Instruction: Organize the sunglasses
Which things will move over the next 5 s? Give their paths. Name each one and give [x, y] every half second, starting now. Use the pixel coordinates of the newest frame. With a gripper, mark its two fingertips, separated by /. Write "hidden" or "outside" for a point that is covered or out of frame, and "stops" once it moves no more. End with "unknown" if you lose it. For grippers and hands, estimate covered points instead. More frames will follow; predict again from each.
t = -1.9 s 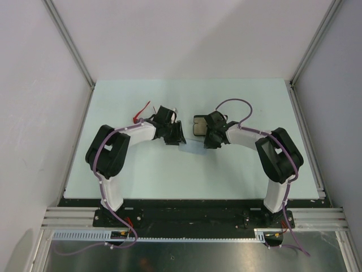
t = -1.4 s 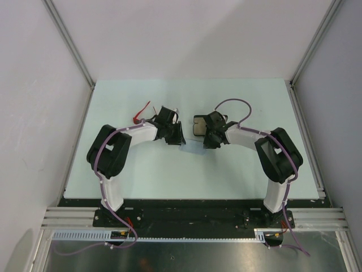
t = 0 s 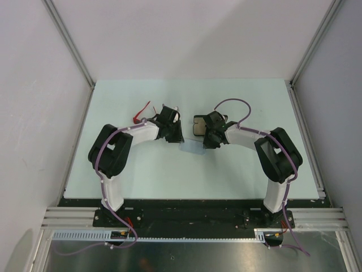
light blue cleaning cloth: [193, 147] [194, 147] [195, 147] [195, 146] [202, 138] [207, 131] stops
robot's left gripper: [180, 142]/[184, 141] [182, 142]/[182, 142] [182, 142]/[182, 142] [186, 140]/[186, 140] [191, 135]/[191, 135] [197, 126]/[197, 126] stops
robot's right gripper: [204, 147]/[205, 147] [204, 147]/[204, 147] [204, 147]/[204, 147] [208, 147]/[208, 147] [213, 137]/[213, 137] [221, 125]/[221, 125] [220, 124]/[220, 124] [221, 126]/[221, 126] stops

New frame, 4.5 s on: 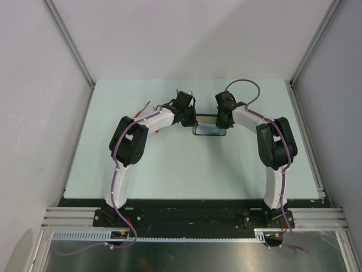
robot's left gripper: [198, 125]/[198, 125] [197, 125]/[198, 125] [195, 126]/[199, 126] [196, 125]/[200, 124] [200, 125]/[202, 125] [198, 132]/[199, 132] [198, 132]/[199, 132] [196, 125]/[201, 125] [160, 116]/[169, 114] [129, 124]/[146, 117] [121, 126]/[139, 118]
robot's right gripper: [221, 127]/[221, 127] [221, 127]/[222, 127] [220, 127]/[225, 127] [220, 124]/[220, 124] [221, 129]/[221, 129] [222, 131]/[222, 131] [224, 132]/[224, 132] [221, 120]/[225, 120] [189, 121]/[201, 119] [158, 123]/[170, 120] [159, 124]/[167, 123]

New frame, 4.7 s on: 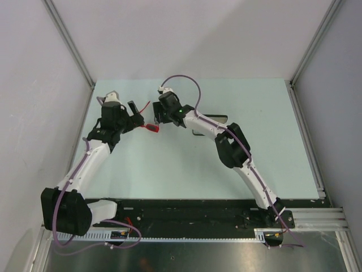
red sunglasses: [147, 121] [149, 122] [152, 124] [165, 108] [180, 79] [184, 87] [187, 91] [186, 96] [182, 104] [183, 112] [182, 113]
robot's left gripper: [124, 125]/[142, 118] [120, 126]/[138, 118] [121, 127]/[138, 119] [127, 116]/[143, 109] [149, 88]/[156, 91] [170, 88]/[168, 105] [163, 92]/[162, 113] [170, 91]/[170, 104] [185, 99]/[181, 111] [190, 101]/[186, 112] [186, 99]/[182, 112]
robot's right gripper: [156, 120]/[166, 118] [159, 124]/[166, 122] [161, 123]/[161, 123] [179, 110]/[179, 110] [198, 68]/[198, 68] [199, 71]/[199, 71] [202, 72]/[202, 72] [198, 77]/[198, 77] [192, 78]/[192, 78] [183, 85]/[183, 85] [183, 84]/[183, 84]

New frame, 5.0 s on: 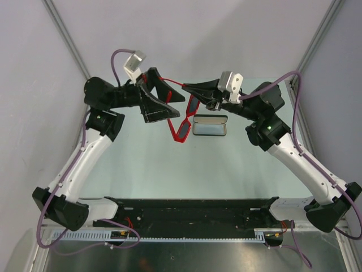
red sunglasses: [182, 113] [187, 109] [186, 113] [188, 116] [189, 118] [190, 119] [189, 118] [191, 116] [191, 116] stops
robot's left gripper: [185, 98]/[180, 112] [172, 98]/[169, 112] [179, 101]/[176, 113] [187, 105]/[183, 118] [173, 94]/[171, 108] [189, 103]/[186, 108] [193, 109]/[189, 114] [193, 114]/[193, 114] stops

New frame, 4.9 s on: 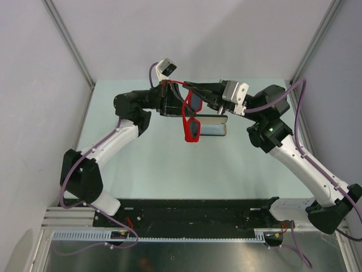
red sunglasses: [191, 113] [192, 113] [193, 113] [189, 108] [187, 100] [189, 90] [191, 89] [192, 94] [192, 99] [192, 104] [192, 109]
robot's left gripper: [196, 114]/[195, 114] [194, 115]/[194, 115] [195, 115]/[195, 115] [190, 110]/[190, 110] [187, 98]/[187, 98] [190, 87]/[190, 87] [190, 90]/[190, 90] [191, 94]/[191, 94] [191, 96]/[191, 96] [190, 104]/[190, 104] [191, 108]/[191, 108]
robot's right gripper: [184, 83]/[184, 83] [184, 82]/[184, 82] [182, 84]/[189, 70] [189, 80]/[208, 53] [203, 82]/[222, 57] [205, 84]/[205, 84] [190, 92]/[190, 92] [185, 95]/[185, 95] [194, 101]/[206, 81] [206, 78]/[220, 65] [190, 91]/[202, 75]

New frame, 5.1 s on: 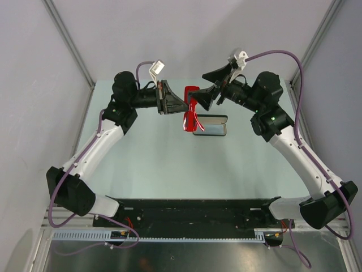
red sunglasses: [192, 109] [191, 106] [179, 90] [169, 93] [165, 94] [163, 93] [162, 91] [162, 90] [163, 89] [169, 86] [183, 83]
robot's left gripper: [191, 108]/[191, 108] [191, 106]/[191, 106] [179, 90]/[179, 90] [168, 93]/[168, 93] [162, 93]/[162, 93] [160, 93]/[160, 93] [161, 91]/[161, 91] [163, 91]/[163, 91] [162, 90]/[163, 90] [159, 92]/[166, 87] [152, 87]/[169, 85]
robot's right gripper: [190, 91]/[202, 75] [186, 92]/[199, 76] [190, 84]/[207, 69] [170, 94]/[181, 84] [168, 97]/[175, 90] [167, 95]/[174, 90] [165, 97]/[176, 88] [168, 93]/[174, 89] [169, 90]/[171, 89] [171, 89]/[173, 88] [191, 86]/[192, 86]

